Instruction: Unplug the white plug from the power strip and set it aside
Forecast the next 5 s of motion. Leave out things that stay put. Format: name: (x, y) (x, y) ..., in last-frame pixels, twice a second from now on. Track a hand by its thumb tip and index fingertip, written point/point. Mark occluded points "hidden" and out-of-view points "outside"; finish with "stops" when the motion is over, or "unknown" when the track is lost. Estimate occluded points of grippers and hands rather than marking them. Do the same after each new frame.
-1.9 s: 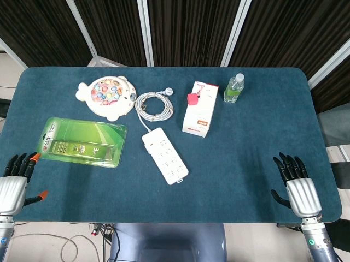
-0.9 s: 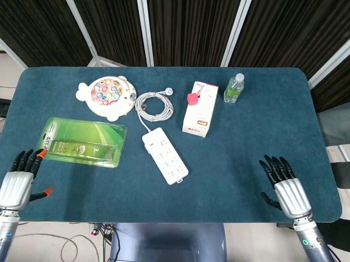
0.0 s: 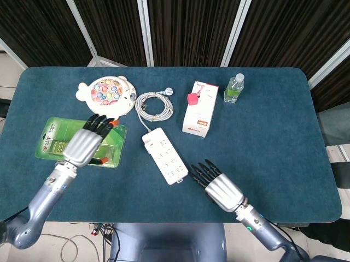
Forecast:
left robot hand: (107, 158)/(118, 121) (124, 157)/(138, 123) (132, 157)/(149, 125) (136, 160)/(155, 130) (142, 160)/(162, 135) (144, 159)/(162, 139) (145, 157)/(160, 141) (149, 155)/(161, 141) stops
right robot hand: (207, 195)/(189, 173) (194, 195)/(175, 175) (185, 193)/(165, 177) (182, 193)/(163, 177) (183, 194)/(163, 178) (184, 194)/(164, 178) (184, 194)/(165, 177) (185, 193)/(166, 176) stops

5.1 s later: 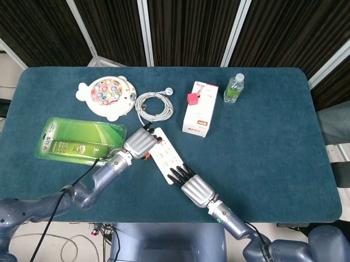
white plug adapter: hidden hidden hidden (155, 141) (157, 142) (159, 143) (161, 144) (154, 140) (142, 135) (124, 131) (106, 136)
left robot hand: (149, 154)/(161, 141) (150, 153)/(162, 140) (150, 152)/(162, 139) (152, 151)/(164, 137) (157, 151)/(166, 137) (161, 151)/(167, 139) (162, 150)/(168, 139) (155, 146)/(160, 136) (143, 141)/(149, 131) (126, 138)/(131, 127) (109, 142)/(115, 120)
right robot hand: (186, 193)/(167, 175) (186, 193)/(167, 175) (186, 193)/(166, 175) (185, 194)/(166, 175) (184, 194)/(165, 176) (184, 195)/(164, 177) (182, 197)/(163, 180) (182, 197)/(163, 180) (184, 193)/(164, 175) (188, 182)/(171, 163) (197, 177)/(181, 154)

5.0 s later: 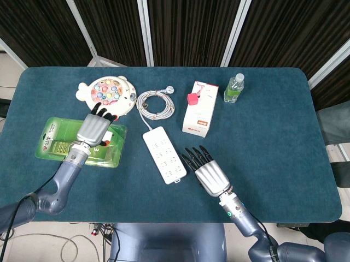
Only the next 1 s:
white plug adapter: (106, 136) (92, 135) (91, 135)
left robot hand: (109, 142)/(115, 120) (98, 148)/(102, 117) (71, 171)/(67, 136)
right robot hand: (197, 177)/(181, 154) (218, 166)/(208, 142) (254, 172)/(253, 141)

